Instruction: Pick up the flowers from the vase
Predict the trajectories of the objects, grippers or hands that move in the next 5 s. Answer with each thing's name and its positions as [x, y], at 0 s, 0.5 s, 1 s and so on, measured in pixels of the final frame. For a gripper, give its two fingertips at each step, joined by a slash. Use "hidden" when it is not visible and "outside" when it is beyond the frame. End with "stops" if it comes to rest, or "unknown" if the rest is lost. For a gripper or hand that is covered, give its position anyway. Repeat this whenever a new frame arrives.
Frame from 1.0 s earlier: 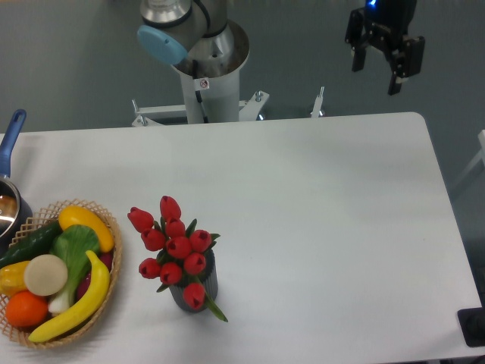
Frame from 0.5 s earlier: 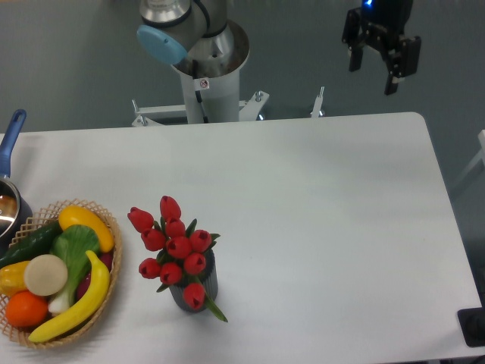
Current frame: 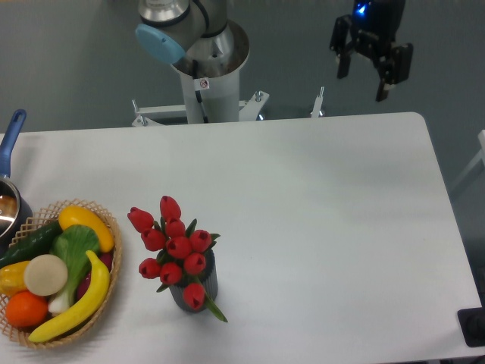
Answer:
gripper: [380, 98]/[343, 77] [353, 124]/[310, 107] [328, 154]/[282, 139] [302, 173]/[257, 153] [276, 197]/[238, 171] [251, 223]/[215, 192] [240, 253]/[206, 218] [230, 264]/[198, 228] [217, 269]/[187, 231] [201, 275]/[174, 236] [193, 280]/[167, 240]

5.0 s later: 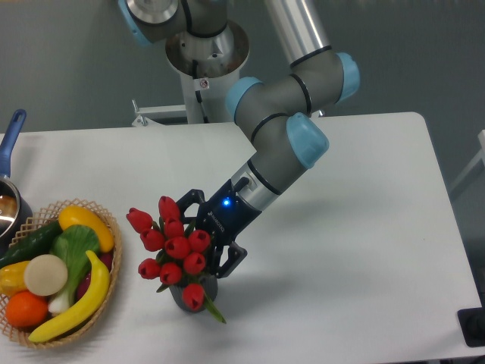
red tulip bouquet: [174, 254] [172, 253] [174, 247] [176, 241] [178, 234] [176, 220] [174, 201] [199, 176] [231, 152] [307, 141] [343, 143]
gripper: [193, 280]/[167, 240] [184, 275]/[167, 249] [182, 270]/[171, 254] [185, 267]/[172, 250] [184, 255]/[169, 237] [178, 246]/[161, 228] [178, 237]/[159, 217] [171, 212]/[148, 192] [202, 200]/[176, 180] [312, 179]/[283, 165] [341, 181]/[314, 169]

